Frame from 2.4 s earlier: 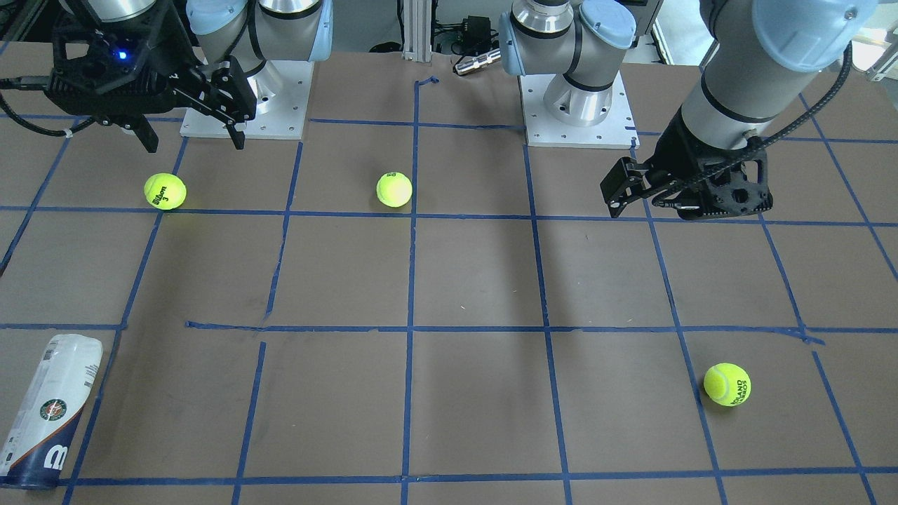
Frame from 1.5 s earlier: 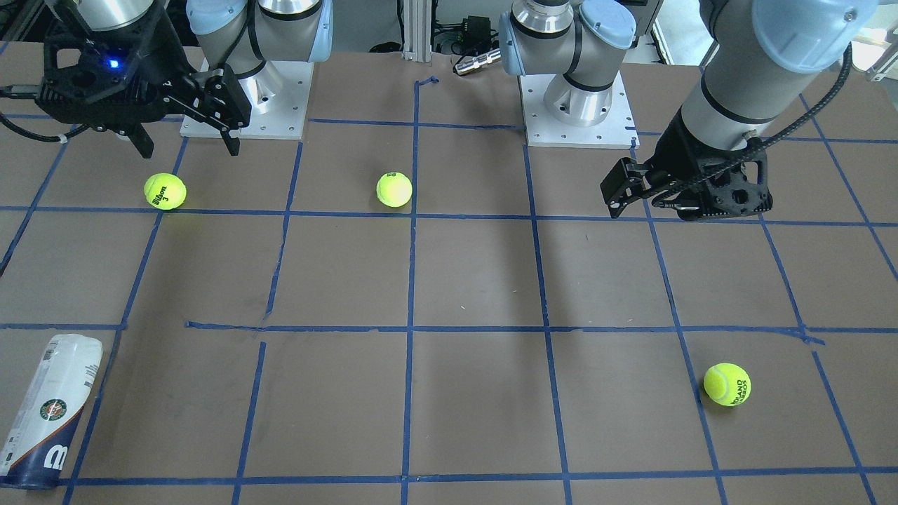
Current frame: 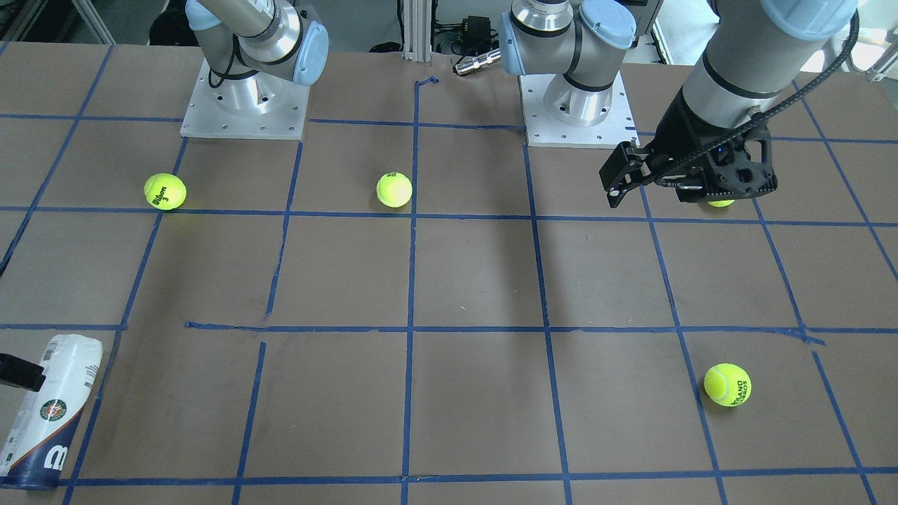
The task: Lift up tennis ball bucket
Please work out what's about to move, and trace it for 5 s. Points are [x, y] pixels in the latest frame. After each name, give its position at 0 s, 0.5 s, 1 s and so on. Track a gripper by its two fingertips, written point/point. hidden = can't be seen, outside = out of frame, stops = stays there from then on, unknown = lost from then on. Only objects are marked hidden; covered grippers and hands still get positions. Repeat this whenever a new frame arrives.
white and blue tennis ball can: [52, 410] [52, 410] [52, 410] [52, 410] [54, 410] [69, 411] [122, 407] [222, 392] [321, 376] [375, 362] [409, 349]
robot's left gripper: [675, 195]/[612, 201] [661, 191]/[597, 195] [660, 190]/[596, 194] [660, 189]/[596, 193] [658, 188]/[594, 192] [658, 188]/[594, 192] [662, 187]/[598, 192] stops
robot's right gripper: [38, 386]/outside [56, 410]/outside [78, 410]/[20, 406] [94, 408]/[38, 406] [96, 407]/[43, 405] [97, 406]/[54, 406] [159, 397]/[112, 409] [292, 371]/[257, 403] [373, 341]/[359, 382] [422, 323]/[425, 360] [434, 325]/[437, 360]

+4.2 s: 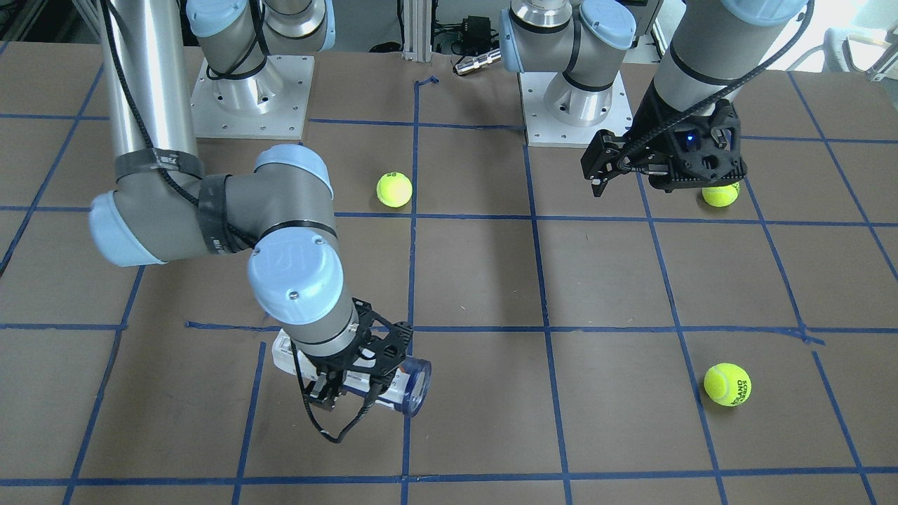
white and blue tennis ball can: [352, 372] [386, 358] [419, 344] [445, 334] stops
robot's left gripper: [662, 188]/[598, 193] [666, 188]/[602, 193] [666, 188]/[601, 193] [665, 188]/[601, 193] [666, 189]/[601, 193] [664, 194]/[600, 199] [650, 220]/[588, 220] [611, 265]/[557, 260] [592, 307]/[546, 297] [571, 324]/[530, 314] [545, 344]/[510, 334]
robot's right gripper: [394, 331]/[386, 372] [424, 324]/[428, 361] [438, 323]/[440, 357] [443, 315]/[441, 357] [437, 306]/[431, 354] [374, 280]/[347, 335] [268, 191]/[214, 241] [214, 150]/[136, 178] [216, 143]/[131, 153] [214, 154]/[129, 153] [231, 145]/[152, 141]

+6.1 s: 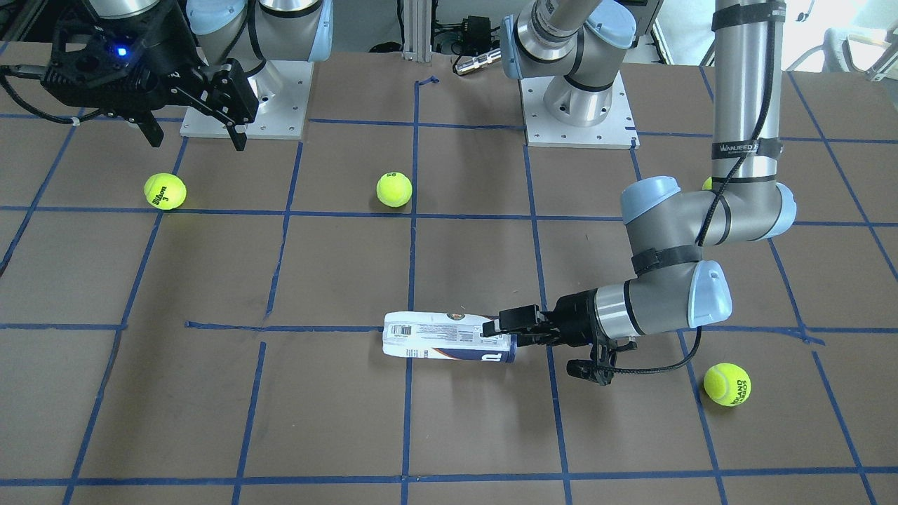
white and blue tennis ball can: [449, 338] [449, 338] [465, 347] [491, 362] [525, 375] [553, 385] [542, 388] [535, 386] stops
robot's left gripper: [514, 340]/[485, 331] [508, 338]/[481, 330] [489, 336]/[483, 335] [509, 363]/[508, 363] [539, 371]/[539, 371] [550, 377]/[550, 377] [524, 387]/[524, 387] [527, 376]/[495, 376] [554, 342]/[486, 343] [619, 283]/[546, 290] [694, 253]/[625, 263]

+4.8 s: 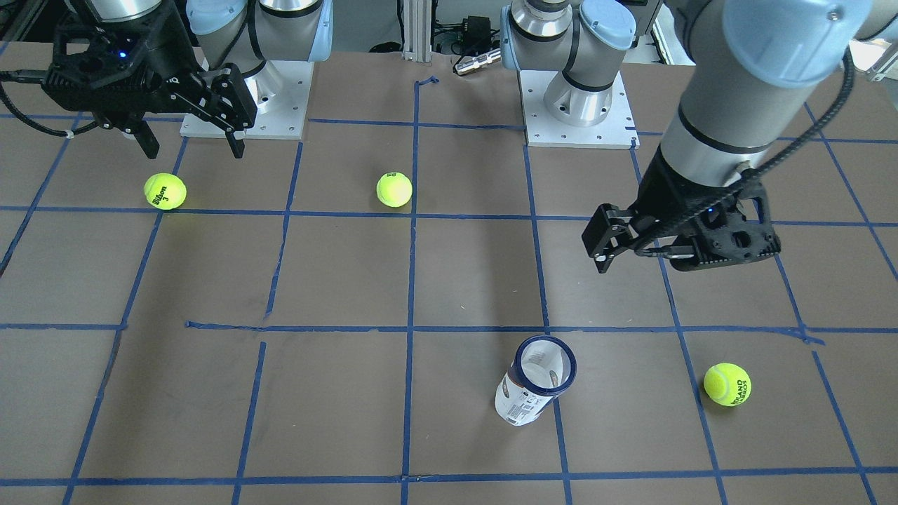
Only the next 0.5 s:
robot's left gripper: [669, 258]/[599, 268] [712, 235]/[645, 242]

